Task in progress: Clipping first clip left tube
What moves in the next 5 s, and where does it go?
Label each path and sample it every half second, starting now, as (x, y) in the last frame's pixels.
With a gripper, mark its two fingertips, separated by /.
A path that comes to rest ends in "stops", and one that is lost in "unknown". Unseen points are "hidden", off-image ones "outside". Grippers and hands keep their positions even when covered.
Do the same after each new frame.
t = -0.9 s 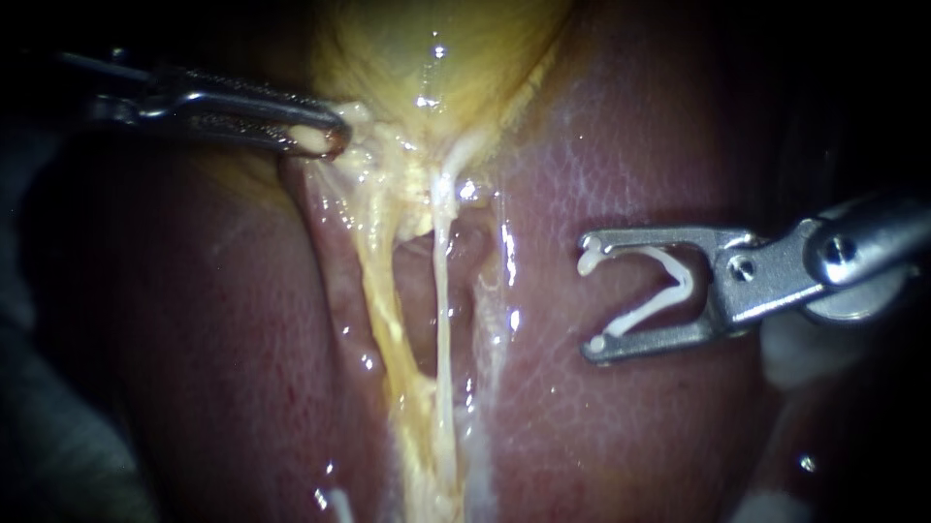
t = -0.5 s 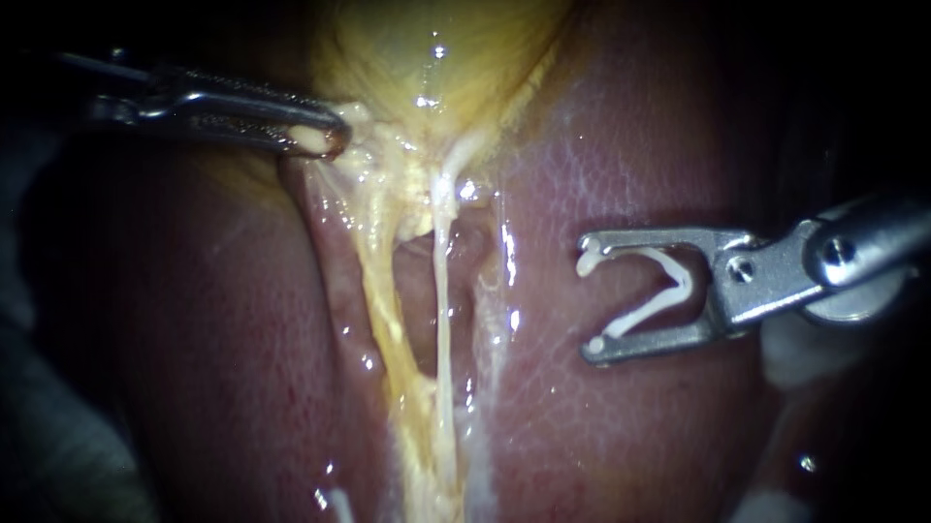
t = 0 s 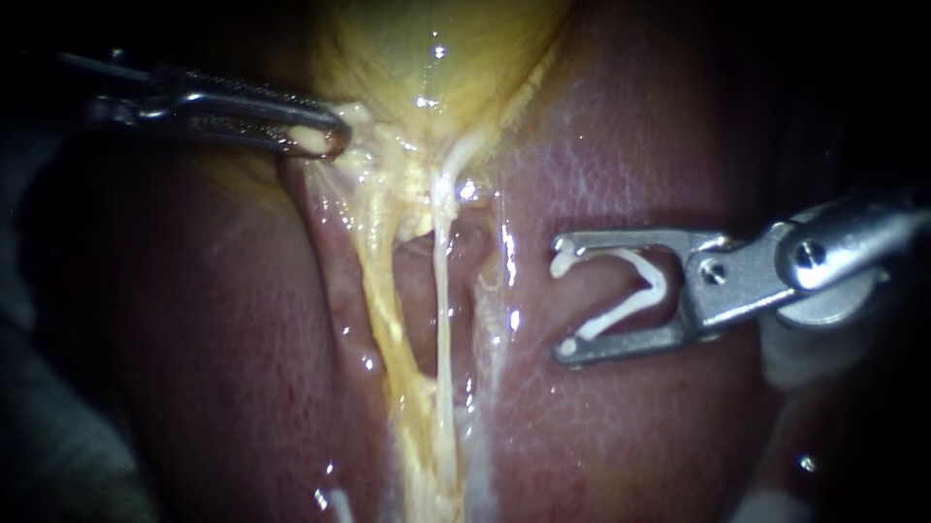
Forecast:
white surgical clip: (617, 291) (540, 307) (479, 337) (471, 343) (466, 337) (445, 334) (417, 340) (392, 353) (374, 358) (368, 365) (367, 391)
yellow tissue tube: (390, 327) (390, 327) (390, 327) (390, 327) (390, 327) (389, 327) (387, 327) (384, 327) (379, 327) (373, 328) (371, 335)
right gripper: (554, 243)/(556, 356) (480, 259)/(479, 366) (426, 302)/(425, 400) (423, 314)/(419, 400) (418, 308)/(415, 391) (399, 304)/(396, 386) (370, 311)/(369, 392) (343, 330)/(348, 413) (323, 335)/(327, 418) (315, 342)/(320, 428) (313, 367)/(319, 453)

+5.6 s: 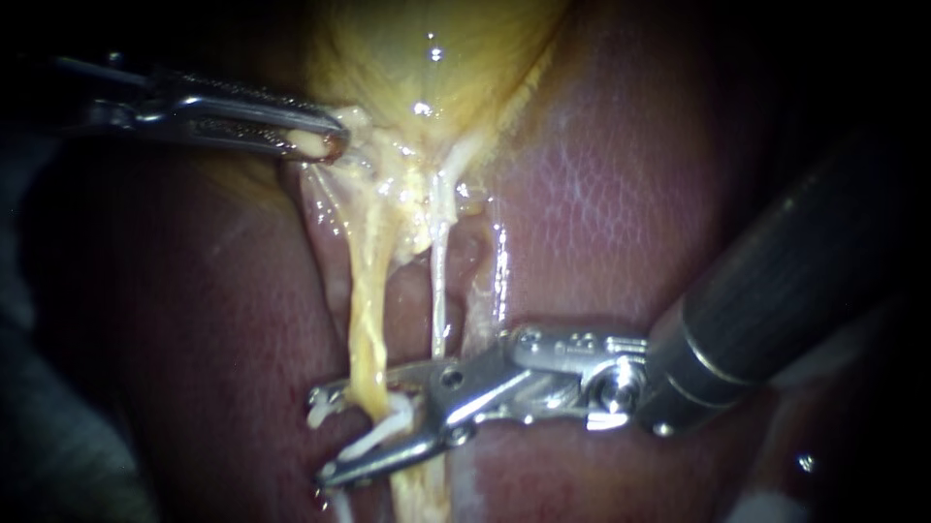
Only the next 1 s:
right gripper: (310, 397)/(319, 482) (305, 394)/(308, 463) (297, 414)/(300, 439)

